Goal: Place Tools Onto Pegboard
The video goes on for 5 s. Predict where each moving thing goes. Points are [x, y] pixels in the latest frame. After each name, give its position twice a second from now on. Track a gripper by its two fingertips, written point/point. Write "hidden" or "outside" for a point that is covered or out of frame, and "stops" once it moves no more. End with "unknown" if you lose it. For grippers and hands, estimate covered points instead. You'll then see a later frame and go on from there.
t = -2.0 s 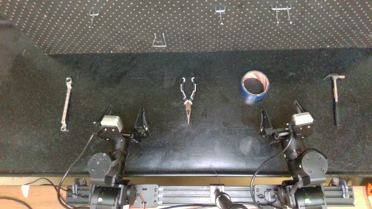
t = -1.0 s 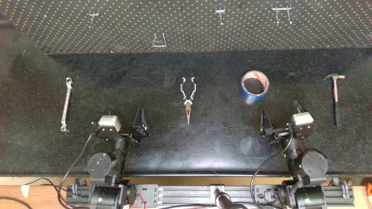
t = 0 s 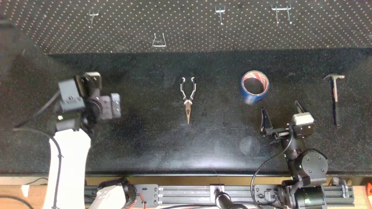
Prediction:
silver wrench: hidden [66, 105] [67, 105] [75, 97] [99, 50] [96, 49] [93, 55] [95, 55] [100, 47] [104, 31] [104, 31]
left gripper: [85, 98]/[116, 95] [51, 103]/[75, 101] [60, 106]/[79, 105] [73, 98]/[78, 97] [98, 57]/[103, 56] [95, 56]/[101, 55] [92, 62]/[98, 61] [93, 61]/[99, 60] [95, 61]/[109, 59] [103, 79]/[131, 76] [166, 74]/[192, 73]

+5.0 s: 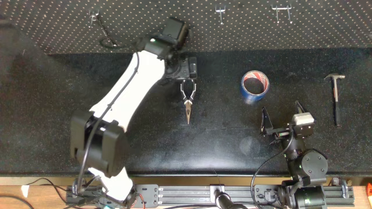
black and white pliers: [188, 99] [188, 99] [188, 99] [188, 99] [188, 99] [184, 86] [175, 60] hidden hidden hidden hidden
left gripper: [166, 74]/[192, 73] [177, 91]/[203, 90] [177, 91]/[203, 90] [179, 91]/[201, 90] [180, 91]/[198, 90] [176, 78]/[191, 77] [161, 46]/[177, 45] [142, 25]/[158, 24] [144, 40]/[162, 37] [126, 69]/[150, 62] [109, 98]/[137, 87]

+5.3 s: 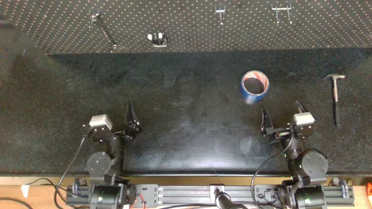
blue tape roll: [255, 86] [255, 86] [255, 86] [247, 65] [238, 39] [231, 22] [224, 20] [220, 21] stops
small claw hammer: [335, 98] [335, 98] [335, 98] [335, 98] [335, 98] [335, 98] [335, 98] [335, 98] [335, 98] [335, 98] [350, 70]
left gripper: [99, 116]/[130, 102] [111, 106]/[143, 107] [114, 105]/[146, 108] stops
right gripper: [263, 107]/[296, 100] [263, 107]/[296, 100] [248, 93]/[277, 84] [236, 71]/[255, 63] [225, 46]/[234, 42] [216, 30]/[222, 28] [208, 25]/[214, 23] [211, 52]/[229, 46] [299, 95]/[323, 94] [323, 104]/[342, 104] [343, 77]/[353, 77]

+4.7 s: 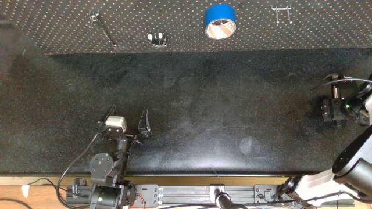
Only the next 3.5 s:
small claw hammer: [335, 98] [360, 51] [289, 24] [281, 23] stops
right gripper: [324, 104]/[341, 104] [356, 59]/[362, 60] [288, 32]/[293, 31] [284, 44]/[301, 43] [271, 73]/[301, 69] [271, 94]/[304, 89] [267, 102]/[300, 95] [262, 107]/[295, 98]

